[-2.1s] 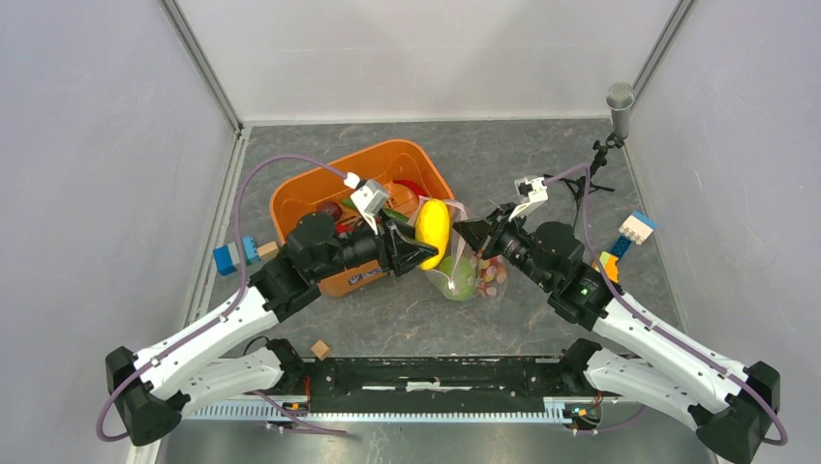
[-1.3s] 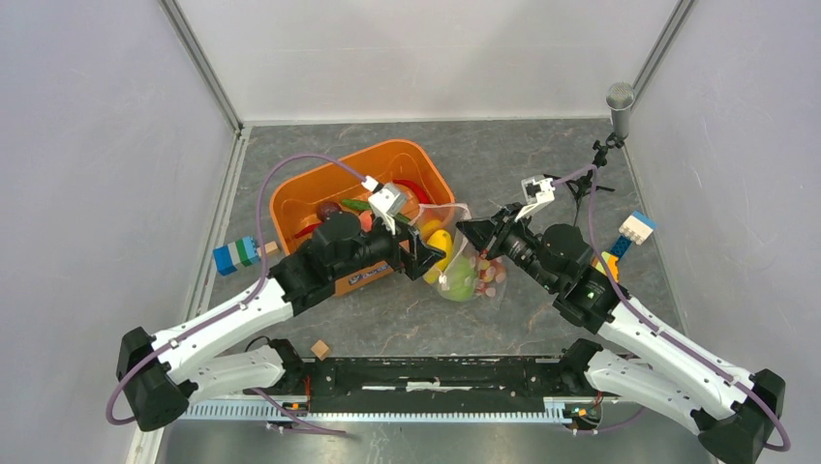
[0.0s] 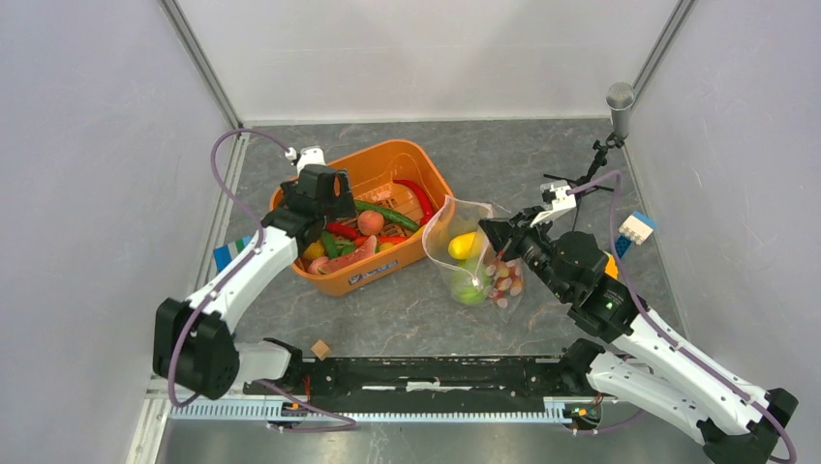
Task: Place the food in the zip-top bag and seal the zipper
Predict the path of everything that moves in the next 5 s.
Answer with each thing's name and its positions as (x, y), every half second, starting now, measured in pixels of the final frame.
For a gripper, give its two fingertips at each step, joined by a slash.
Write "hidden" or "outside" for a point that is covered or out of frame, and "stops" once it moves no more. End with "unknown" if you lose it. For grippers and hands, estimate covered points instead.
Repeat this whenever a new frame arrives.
clear zip-top bag: (473, 253) (473, 253) (473, 253) (473, 253) (471, 253) (467, 256) (460, 261) (458, 264) (459, 264) (463, 263) (474, 250)
yellow mango: (466, 246) (466, 246) (466, 246) (465, 246) (463, 247) (459, 249) (452, 254) (449, 256) (450, 255) (454, 253) (468, 241)
dark purple round fruit: hidden hidden hidden hidden hidden (341, 195) (374, 208) (404, 235) hidden hidden hidden
robot's left gripper: (310, 209)/(345, 202) (309, 213)/(340, 202) (318, 212)/(342, 201) (315, 216)/(335, 205) (319, 209)/(340, 199) (342, 196)/(361, 191) (368, 196)/(381, 203) (408, 234)/(418, 248) (424, 244)/(438, 259) (427, 235)/(454, 256) (404, 205)/(434, 229)
robot's right gripper: (483, 219)/(483, 219) (481, 219)/(481, 219) (481, 220)/(481, 220) (480, 220)/(480, 220) (476, 221)/(476, 221) (470, 222)/(470, 222) (447, 231)/(447, 231) (440, 234)/(440, 234) (444, 232)/(444, 232) (447, 232)/(447, 232) (479, 217)/(479, 217)

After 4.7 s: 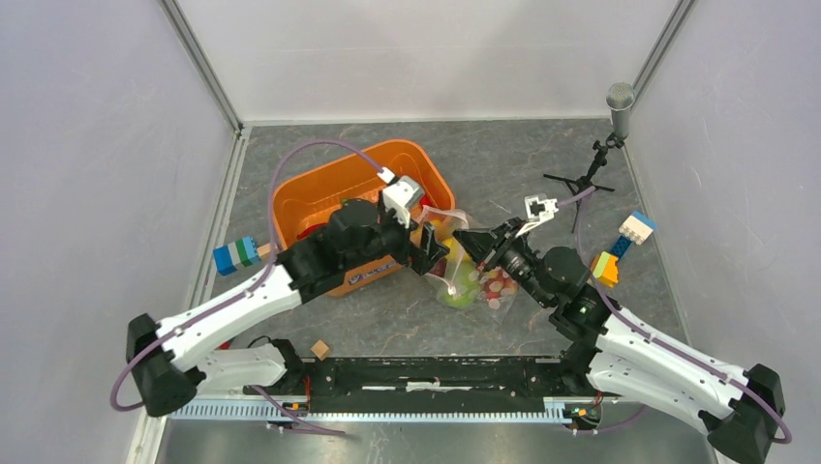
clear zip-top bag: (467, 263) (481, 237) (482, 247) (479, 255) (493, 255) (507, 255) (510, 255) (509, 255) (507, 256) (505, 259) (503, 262)
yellow mango: (457, 251) (478, 231) (480, 234) (470, 245) (486, 246) (503, 247) (506, 247) (505, 246) (502, 247) (498, 250) (495, 252)
dark purple round fruit: hidden hidden (460, 246) (456, 261) (470, 260) (485, 258) (488, 258) (487, 258) (484, 260) (481, 263) (478, 267)
peach: hidden (369, 223) (369, 223) (369, 223) (378, 236) (387, 249) (385, 253) (379, 253) (385, 249) (383, 245) (379, 235)
red chili pepper: (331, 229) hidden (331, 229) hidden hidden (350, 258) (349, 257) (347, 256) (349, 254) hidden (349, 254)
green chili pepper: hidden hidden (326, 240) hidden hidden (343, 273) stops
orange plastic basket: (363, 217) (363, 217) (363, 217) (363, 217) (370, 230) (378, 244) stops
light green cabbage: (458, 287) (459, 269) (481, 277) (469, 284) (482, 287) (497, 289) (499, 289) (498, 289) (496, 290) stops
bunch of red grapes: (498, 286) (490, 278) (514, 281) (506, 282) (520, 285) (535, 288) (538, 288) (537, 288) (535, 290) (533, 293) (532, 295)
robot's left gripper: (420, 225)/(448, 248) (371, 202)/(406, 219) (362, 174)/(400, 178) (343, 220)/(379, 222) (383, 261)/(412, 269) (358, 232)/(393, 234) (355, 234)/(388, 230) (370, 231)/(388, 225) (359, 231)/(388, 223) (365, 246)/(396, 244) (370, 244)/(390, 244)
robot's right gripper: (456, 229)/(456, 229) (514, 207)/(514, 207) (490, 206)/(490, 206) (499, 230)/(499, 230) (516, 223)/(516, 223) (537, 222)/(537, 222) (535, 219)/(535, 219) (530, 218)/(530, 218) (523, 223)/(523, 223) (515, 229)/(515, 229) (511, 233)/(511, 233)

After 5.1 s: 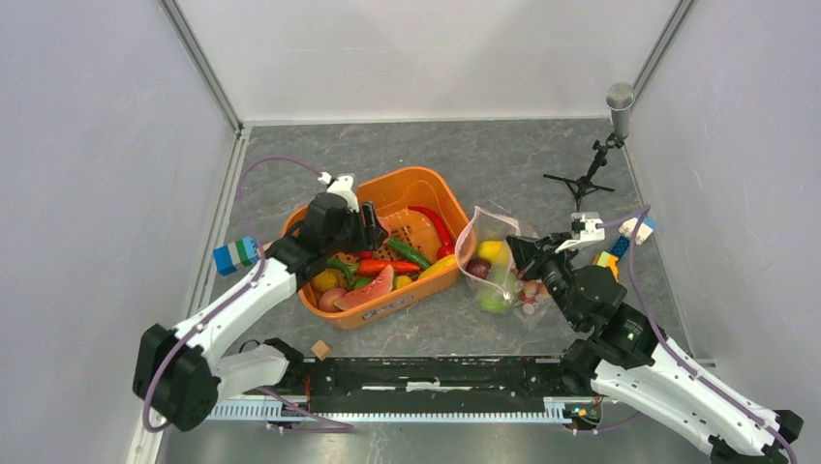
peach: (377, 228) (399, 224) (454, 246) (480, 240) (506, 264) (515, 265) stops
robot's left gripper: (366, 234)/(386, 233) (391, 229)/(407, 235) (448, 245)/(460, 258) (471, 239)/(485, 254) (475, 244)/(499, 271) (435, 225)/(465, 250) (359, 228)/(395, 229) (371, 226)/(405, 228) (376, 220)/(409, 220) (337, 245)/(369, 232) (330, 250)/(355, 233)
robot's right gripper: (509, 235)/(509, 235) (497, 238)/(497, 238) (496, 241)/(496, 241) (501, 244)/(501, 244) (510, 243)/(510, 243) (522, 242)/(522, 242) (517, 243)/(517, 243) (524, 234)/(524, 234) (529, 232)/(529, 232) (529, 232)/(529, 232) (523, 234)/(523, 234)

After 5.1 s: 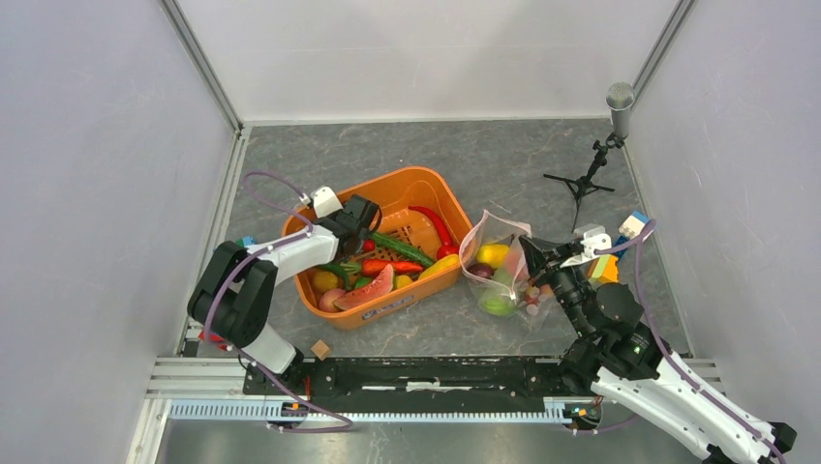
red chili pepper: (351, 245) (348, 249) (346, 236) (344, 222) (397, 210) (461, 221) (493, 260) hidden (478, 263) (478, 263) (482, 254)
green chili pepper: (339, 270) (335, 265) (335, 257) stops
robot's left gripper: (332, 248)/(354, 233) (339, 241)/(346, 236) (340, 229)/(347, 225) (337, 212)/(344, 208) (404, 208)/(411, 208) (463, 212)/(471, 215) (489, 230)/(501, 239) (466, 224)/(494, 244) (469, 242)/(490, 273) (472, 257)/(484, 275) (482, 258)/(482, 258)
robot's right gripper: (521, 235)/(521, 235) (521, 236)/(521, 236) (515, 238)/(515, 238) (501, 242)/(501, 242) (492, 240)/(492, 240) (494, 242)/(494, 242) (502, 236)/(502, 236) (515, 226)/(515, 226) stops

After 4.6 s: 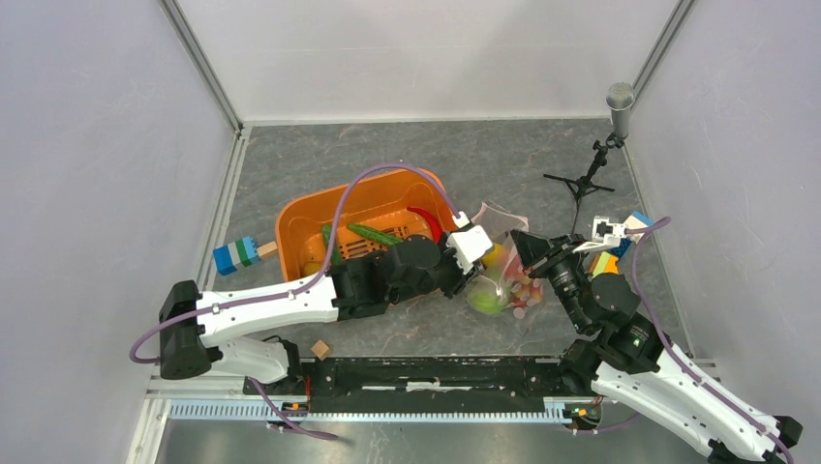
red chili pepper: (478, 263) (484, 251) (487, 250) (488, 255) (485, 253) (483, 251) stops
green chili pepper: (332, 251) (332, 251) (332, 251) (332, 251) (332, 251) hidden (332, 251) (332, 251) (333, 250) (350, 234) (378, 222)
robot's left gripper: (476, 258)/(483, 269) (483, 258)/(483, 258) (494, 253)/(494, 253) (498, 253)/(498, 253) (492, 243)/(502, 269) (430, 204)/(457, 233) (333, 228)/(369, 226) (314, 243)/(342, 237) (323, 235)/(333, 232) (320, 212)/(330, 208) (381, 190)/(388, 193)
robot's right gripper: (514, 229)/(514, 229) (513, 229)/(513, 229) (506, 234)/(506, 234) (501, 239)/(501, 239) (501, 240)/(501, 240) (513, 234)/(513, 234) (507, 234)/(507, 234) (507, 234)/(507, 234) (510, 234)/(510, 234) (510, 234)/(510, 234) (503, 235)/(503, 235)

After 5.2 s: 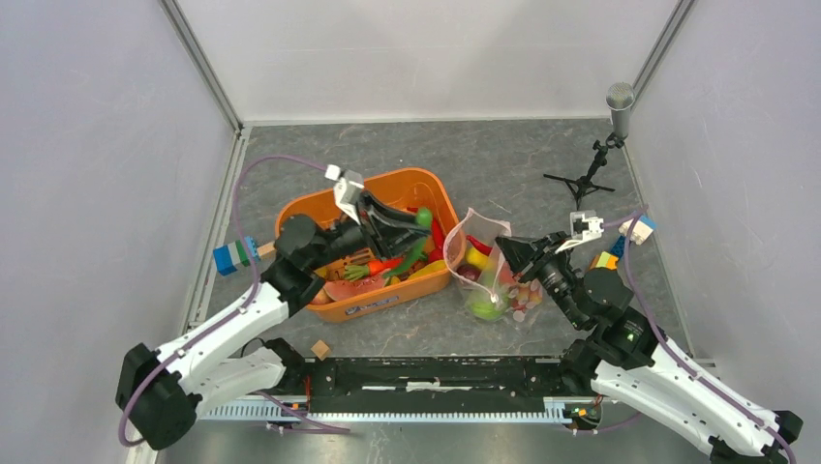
clear zip-top bag: (493, 265) (493, 269) (494, 271) (496, 270) (493, 271) (483, 277) (473, 283) (461, 287) (454, 288) stops
yellow mango: (478, 258) (477, 260) (477, 262) (479, 264) (478, 265) (470, 271) (463, 278) (454, 283) (450, 286) stops
peach: (507, 273) (505, 274) (505, 275) (508, 275) (507, 276) (502, 284) (496, 291) (487, 302) (480, 308) stops
green chili pepper: (416, 244) (453, 243) (474, 238) (482, 248) (486, 258) (481, 271) (477, 285) (473, 293) (470, 296) stops
light green cabbage: (485, 302) (485, 304) (483, 305) (482, 305) (480, 306) (472, 311) (463, 317) (452, 322) (445, 325) stops
bunch of red grapes: (522, 300) (521, 300) (520, 300) (519, 301) (515, 303) (503, 310) (490, 318) (481, 324) stops
robot's left gripper: (427, 221)/(431, 229) (476, 220)/(477, 231) (490, 212)/(493, 223) (485, 233)/(490, 249) (493, 228)/(500, 243) (506, 258)/(510, 266) (491, 243)/(502, 268) (446, 229)/(467, 262) (455, 226)/(474, 260) (456, 243)/(469, 271) (449, 242)/(464, 276)
robot's right gripper: (497, 236)/(497, 236) (492, 238)/(492, 238) (494, 238)/(494, 238) (501, 235)/(501, 235) (504, 233)/(504, 233) (504, 233)/(504, 233) (527, 228)/(527, 228) (515, 229)/(515, 229) (487, 226)/(497, 221) (461, 245)/(477, 238) (467, 246)/(467, 246)

